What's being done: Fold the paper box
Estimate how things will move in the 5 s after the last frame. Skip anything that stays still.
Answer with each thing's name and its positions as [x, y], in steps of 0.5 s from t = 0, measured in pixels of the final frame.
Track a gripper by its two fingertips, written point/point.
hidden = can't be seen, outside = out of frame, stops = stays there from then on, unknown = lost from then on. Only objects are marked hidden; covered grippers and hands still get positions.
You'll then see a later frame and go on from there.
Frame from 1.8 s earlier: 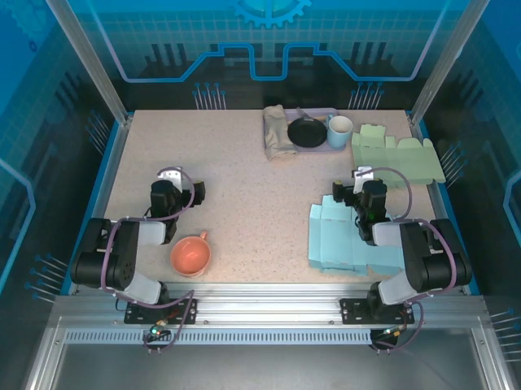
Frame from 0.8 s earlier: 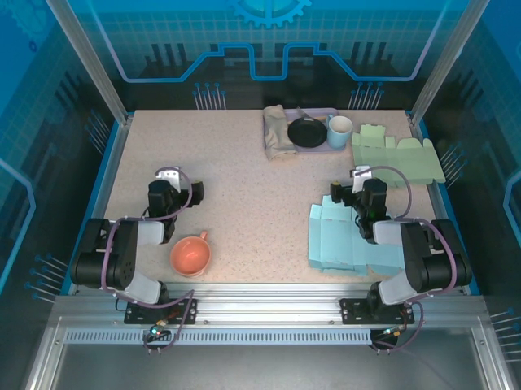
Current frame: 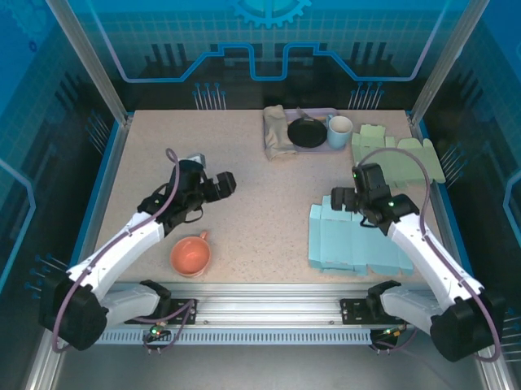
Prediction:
light blue paper box: [356, 238] [356, 238] [356, 238] [343, 234] [339, 234] [329, 231] [319, 229] [313, 227] [313, 227] [313, 230] [309, 182]
robot's left gripper: [203, 187]/[229, 179] [221, 205]/[248, 201] [223, 208]/[250, 204] [219, 206]/[247, 202] [217, 207]/[246, 204] [219, 214]/[247, 211] [222, 218]/[249, 212] [226, 225]/[250, 216] [255, 232]/[268, 225] [266, 225]/[266, 225] [271, 164]/[271, 164]
robot's right gripper: [339, 196]/[371, 197] [338, 236]/[366, 245] [323, 245]/[351, 252] [306, 239]/[332, 247] [291, 223]/[318, 230] [303, 236]/[332, 240] [278, 227]/[303, 234] [294, 192]/[320, 202] [335, 211]/[360, 221] [332, 216]/[358, 223] [317, 177]/[347, 170]

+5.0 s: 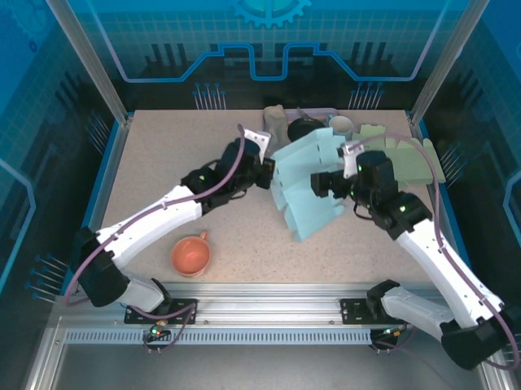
light blue paper box: [309, 182] [279, 195] [280, 206] [281, 214] [282, 215] [281, 217] [280, 216] [284, 219] [287, 222] [286, 217] [284, 213]
robot's left gripper: [270, 163]/[271, 163] [249, 171]/[250, 171] [248, 180]/[249, 180] [251, 183]/[251, 183] [251, 184]/[251, 184] [250, 185]/[251, 185] [251, 185]/[251, 186] [218, 181]/[234, 186] [221, 176]/[237, 178] [237, 171]/[251, 173] [242, 162]/[257, 165]
robot's right gripper: [316, 175]/[347, 169] [299, 173]/[307, 153] [290, 173]/[289, 154] [288, 179]/[285, 166] [293, 178]/[289, 167] [293, 178]/[291, 171] [293, 176]/[293, 175] [306, 180]/[306, 180] [311, 190]/[311, 190] [310, 188]/[310, 188] [312, 182]/[312, 182]

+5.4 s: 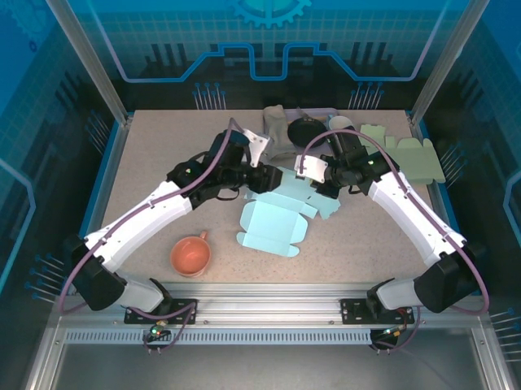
light blue paper box: [283, 209] [279, 212] [276, 214] [278, 214] [281, 215] [281, 221] [280, 225] [283, 224] [284, 226] [287, 224] [291, 221]
robot's left gripper: [267, 169]/[280, 175] [277, 172]/[287, 175] [275, 169]/[286, 170] [248, 179]/[258, 178] [264, 200]/[274, 202] [252, 197]/[267, 199] [249, 203]/[265, 204] [256, 205]/[271, 207] [265, 212]/[279, 212] [252, 201]/[266, 199] [225, 198]/[242, 197]
robot's right gripper: [313, 181]/[313, 181] [310, 184]/[310, 184] [308, 190]/[308, 190] [313, 183]/[313, 183] [311, 193]/[311, 193] [313, 198]/[313, 198] [312, 200]/[312, 200] [314, 199]/[314, 199] [315, 200]/[315, 200] [323, 192]/[323, 192] [310, 180]/[310, 180]

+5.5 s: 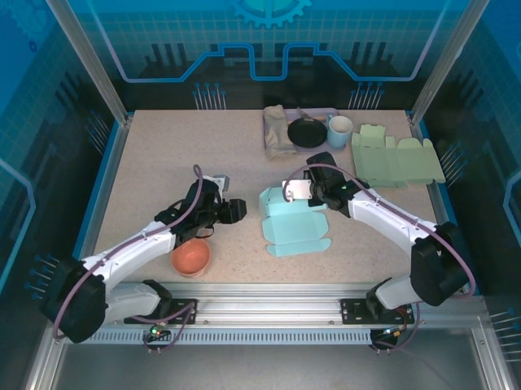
robot's left gripper: [228, 206]/[243, 206] [240, 208]/[253, 209] [250, 213]/[262, 215] [254, 217]/[266, 220] [248, 211]/[259, 214] [251, 212]/[261, 215] [258, 218]/[268, 221] [257, 217]/[266, 221] [243, 216]/[253, 220] [251, 212]/[261, 215] [257, 211]/[266, 215]

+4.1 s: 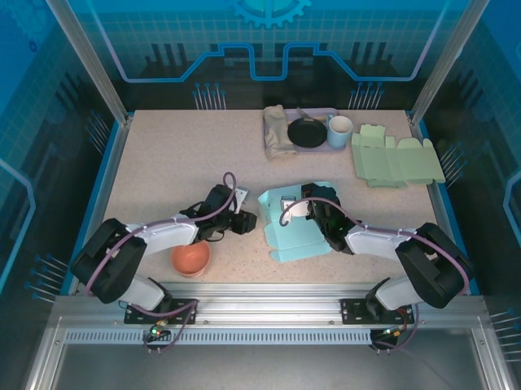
light blue paper box: [300, 220] [300, 220] [300, 220] [300, 219] [300, 219] [300, 219] [290, 218] [282, 216] stops
robot's left gripper: [244, 216]/[254, 220] [253, 212]/[263, 216] [261, 212]/[270, 215] [267, 209]/[276, 213] [268, 206]/[279, 210] [268, 203]/[277, 206] [260, 195]/[264, 195] [256, 195]/[258, 195] [256, 194]/[258, 194] [253, 195]/[259, 194] [250, 197]/[259, 196]

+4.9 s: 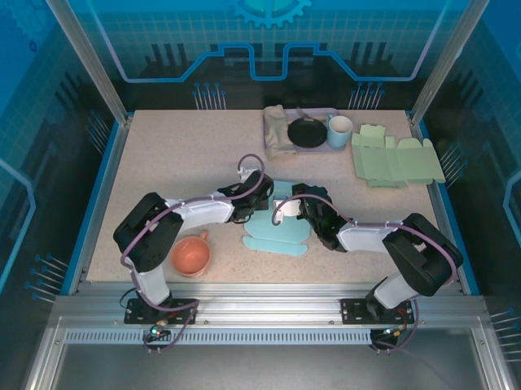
light blue paper box: [279, 216] [276, 212] [272, 207] [269, 207] stops
robot's left gripper: [250, 196]/[259, 195] [253, 196]/[260, 197] [255, 194]/[256, 194] [234, 190]/[235, 190] [234, 194]/[235, 194] [237, 195]/[238, 195] [239, 195]/[240, 195] stops
robot's right gripper: [296, 186]/[296, 186] [295, 187]/[295, 187] [294, 187]/[294, 186] [305, 190]/[308, 183] [292, 159]/[303, 156] [278, 180]/[289, 182] [280, 185]/[291, 188] [275, 185]/[284, 189] [280, 185]/[284, 188] [284, 184]/[291, 189] [296, 191]/[301, 193]

